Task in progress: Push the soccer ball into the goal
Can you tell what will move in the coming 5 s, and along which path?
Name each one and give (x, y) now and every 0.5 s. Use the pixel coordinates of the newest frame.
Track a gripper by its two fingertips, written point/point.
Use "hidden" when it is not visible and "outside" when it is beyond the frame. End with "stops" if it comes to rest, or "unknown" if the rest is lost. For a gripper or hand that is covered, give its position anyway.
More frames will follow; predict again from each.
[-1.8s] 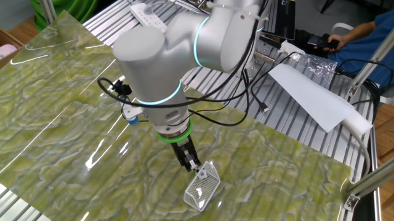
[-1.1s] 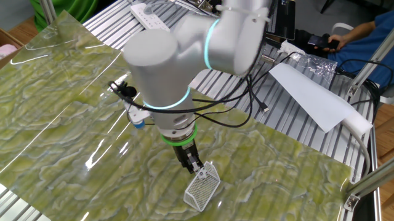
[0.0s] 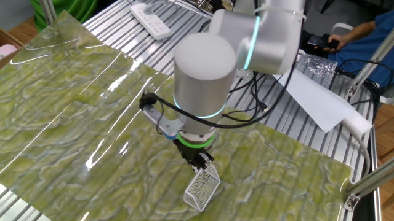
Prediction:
gripper: (191, 163)/(191, 163) (188, 157)/(188, 157) (185, 153)/(185, 153) (172, 147)/(172, 147) (171, 141)/(171, 141) (170, 141)/(170, 141) (169, 142)/(169, 142) (167, 144)/(167, 144) (167, 143)/(167, 143) (167, 143)/(167, 143) (172, 139)/(172, 139)

